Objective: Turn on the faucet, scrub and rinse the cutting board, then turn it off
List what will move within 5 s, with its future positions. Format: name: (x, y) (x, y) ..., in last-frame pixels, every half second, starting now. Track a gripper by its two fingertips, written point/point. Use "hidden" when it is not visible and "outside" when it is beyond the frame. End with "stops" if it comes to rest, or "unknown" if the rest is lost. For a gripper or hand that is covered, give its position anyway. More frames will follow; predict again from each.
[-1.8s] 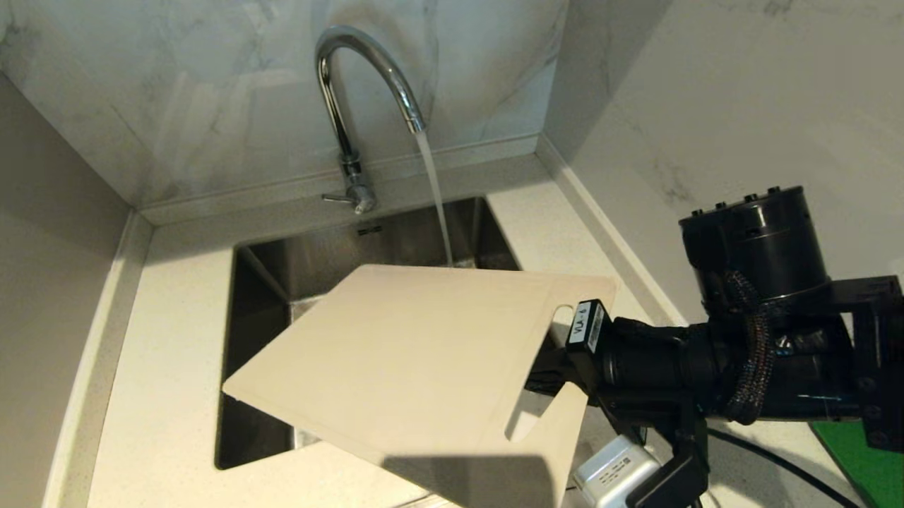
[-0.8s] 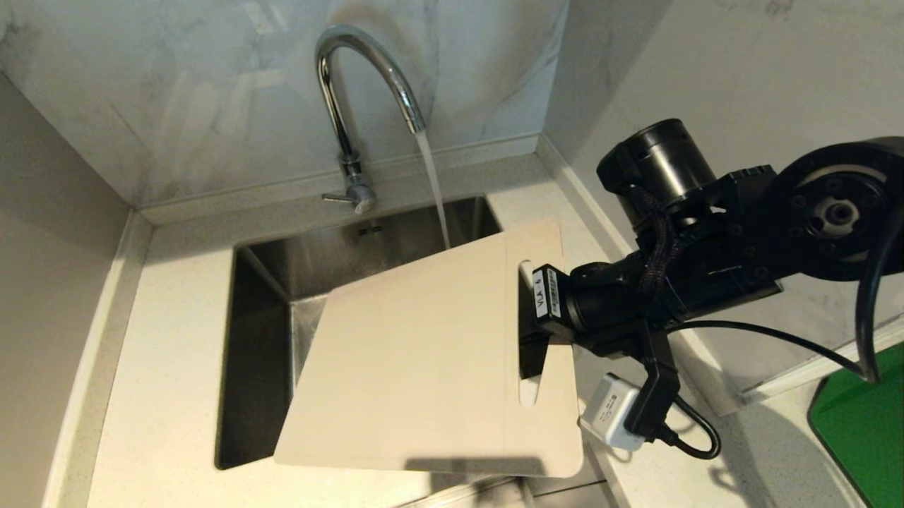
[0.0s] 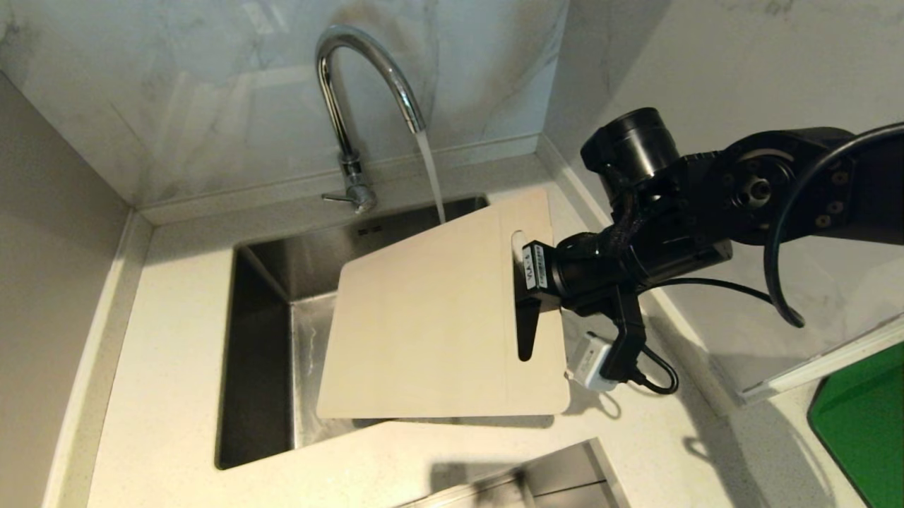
beige cutting board: (448, 316) (441, 289) (435, 287) (434, 298) (437, 307) (445, 305) (449, 294) (447, 283) (438, 278) (423, 287) (416, 291)
robot's right gripper: (515, 305)/(509, 303) (504, 281)/(498, 279) (494, 280)/(489, 278) (498, 291)/(493, 289) (505, 293)/(500, 291) (503, 294)/(498, 292) (507, 283)/(502, 281) (505, 275)/(501, 273) (498, 273)/(494, 271) (484, 277)/(479, 276) (476, 279)/(471, 277)

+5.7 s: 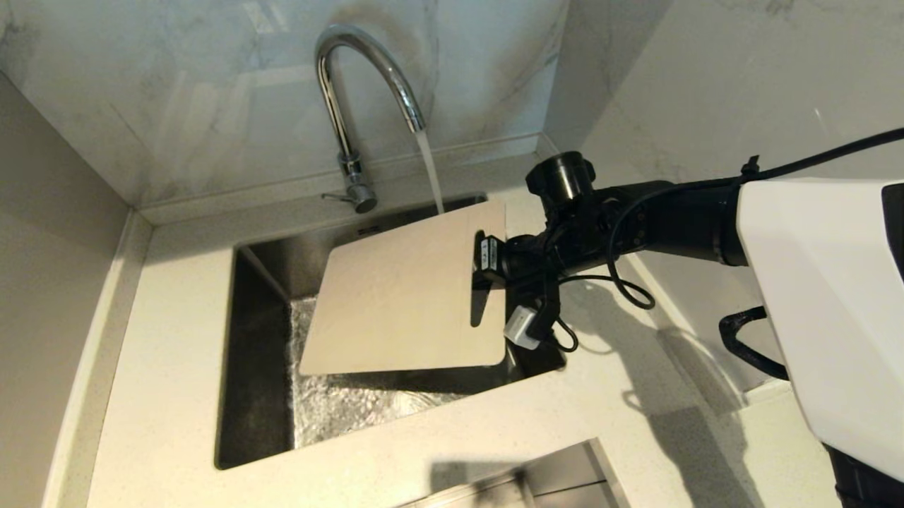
beige cutting board: (411, 294) (416, 305) (423, 315) (433, 320) (429, 323) (429, 325) (429, 327) (429, 327) (434, 340) (422, 331) (408, 318)
yellow and green sponge: hidden hidden hidden hidden hidden hidden hidden (17, 220) (152, 215) (233, 214) (304, 214)
robot's left gripper: outside outside outside outside outside outside outside outside (142, 210)/(143, 209) (266, 208)/(267, 208) (327, 188)/(328, 187)
robot's right gripper: (472, 286)/(467, 283) (483, 293)/(478, 290) (496, 305)/(491, 302) (504, 310)/(499, 307) (505, 313)/(500, 310) (505, 315)/(501, 312) (505, 315)/(500, 312) (505, 317)/(501, 314) (510, 328)/(505, 325) (495, 323)/(490, 321) (484, 320)/(479, 318)

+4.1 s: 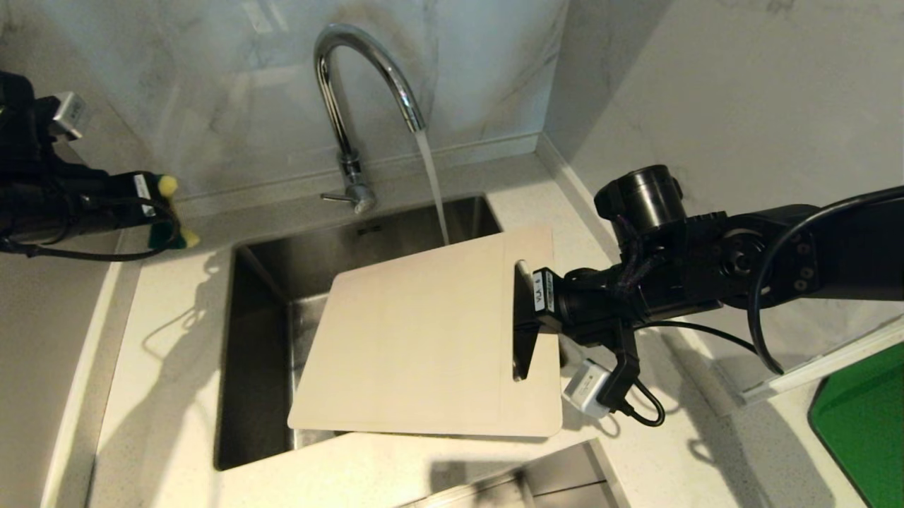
beige cutting board: (435, 341) (420, 329) (406, 316) (392, 307) (385, 310) (388, 304) (398, 290) (396, 290) (393, 296) (391, 302) (389, 307)
yellow and green sponge: (171, 214) (242, 214) (313, 213) (371, 216) (375, 228) (360, 241) (331, 256) (299, 257) (312, 264) (348, 277) (384, 290)
robot's left gripper: (160, 208)/(161, 208) (273, 207)/(274, 206) (337, 190)/(338, 189) (368, 207)/(368, 207) (374, 222)/(375, 221) (348, 235)/(349, 234) (325, 256)/(326, 255) (289, 255)/(290, 255) (302, 251)/(302, 250) (366, 251)/(367, 251) (395, 272)/(395, 271)
robot's right gripper: (510, 328)/(505, 325) (493, 324)/(488, 322) (482, 317)/(477, 314) (457, 299)/(452, 297) (453, 302)/(447, 300) (455, 292)/(449, 290) (456, 270)/(452, 268) (458, 274)/(454, 272) (460, 280)/(455, 277) (461, 286)/(456, 283) (461, 291)/(456, 288)

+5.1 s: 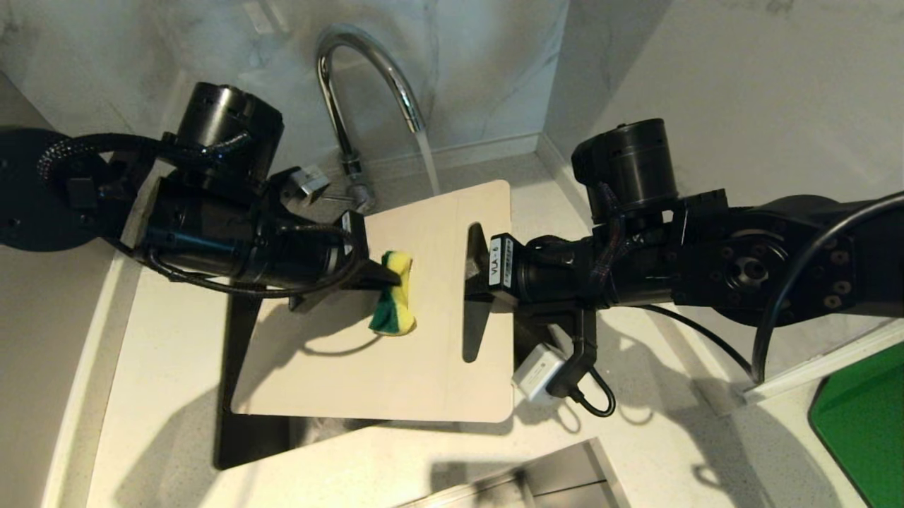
beige cutting board: (388, 309) (395, 304) (401, 299) (400, 299) (399, 299) (397, 299) (405, 297) (415, 295) (420, 294) (413, 299) (406, 304)
yellow and green sponge: (394, 294) (341, 309) (288, 325) (309, 318) (336, 313) (391, 329) (364, 352) (308, 370) (263, 378) (244, 317) (225, 256)
robot's left gripper: (392, 286)/(393, 286) (343, 299)/(344, 299) (283, 320)/(284, 319) (277, 323)/(278, 323) (344, 303)/(345, 302) (400, 317)/(401, 317) (368, 343)/(369, 342) (299, 368)/(300, 368) (261, 370)/(262, 369) (240, 315)/(241, 315) (213, 239)/(214, 238)
robot's right gripper: (461, 291)/(456, 289) (462, 288)/(457, 286) (465, 283)/(460, 280) (467, 284)/(463, 282) (467, 283)/(462, 280) (473, 282)/(469, 279) (476, 280)/(471, 277) (476, 278)/(471, 275) (478, 278)/(474, 275) (480, 286)/(476, 283) (482, 292)/(478, 289)

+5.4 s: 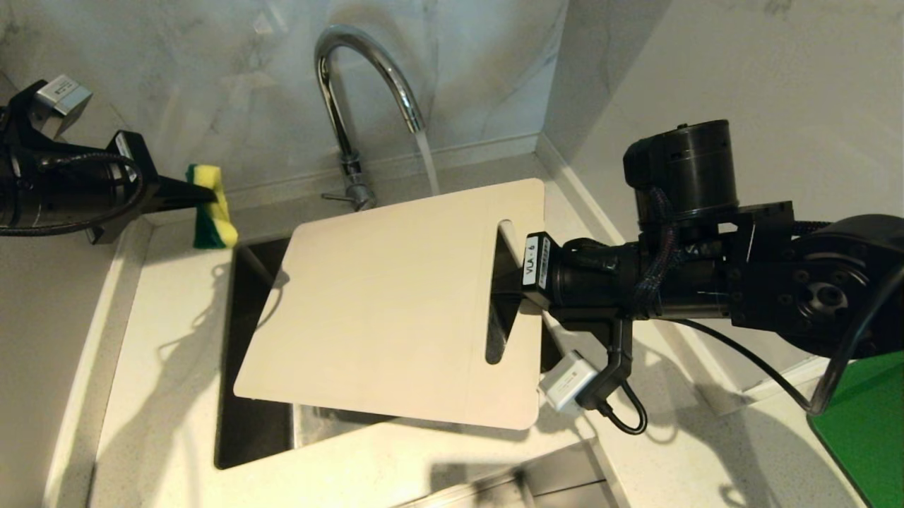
beige cutting board: (401, 308) (408, 307) (416, 308) (430, 308) (442, 296) (454, 283) (465, 263) (466, 257) (454, 277) (430, 283) (408, 292)
yellow and green sponge: (210, 207) (219, 211) (218, 214) (215, 211) (216, 210) (218, 209) (221, 209) (223, 211) (233, 218) (276, 248) (315, 269)
robot's left gripper: (207, 203)/(208, 202) (216, 206)/(217, 205) (215, 209)/(216, 208) (215, 209)/(216, 208) (213, 203)/(214, 202) (215, 203)/(216, 202) (217, 203)/(218, 203) (220, 205)/(221, 205) (228, 210)/(229, 209) (274, 239)/(275, 238) (318, 268)/(319, 268)
robot's right gripper: (486, 292)/(482, 289) (492, 290)/(488, 287) (495, 290)/(491, 287) (503, 292)/(498, 289) (508, 264)/(503, 262) (514, 266)/(510, 264) (526, 249)/(522, 246) (527, 243)/(522, 241) (514, 263)/(510, 261) (497, 264)/(493, 262) (476, 276)/(471, 273)

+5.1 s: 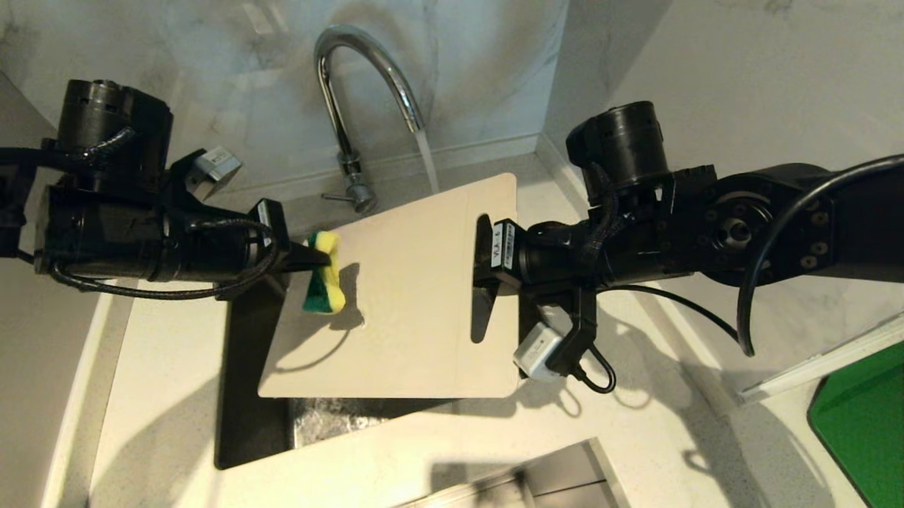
yellow and green sponge: (325, 274) (339, 274) (347, 279) (343, 288) (298, 312) (290, 316) (335, 325) (343, 347) (310, 357) (283, 353) (256, 349)
robot's left gripper: (320, 265)/(321, 264) (334, 263)/(335, 262) (360, 263)/(361, 263) (336, 285)/(336, 284) (292, 311)/(293, 310) (271, 310)/(272, 310) (345, 312)/(346, 311) (347, 338)/(348, 337) (298, 359)/(298, 359) (254, 372)/(255, 372) (258, 339)/(259, 339)

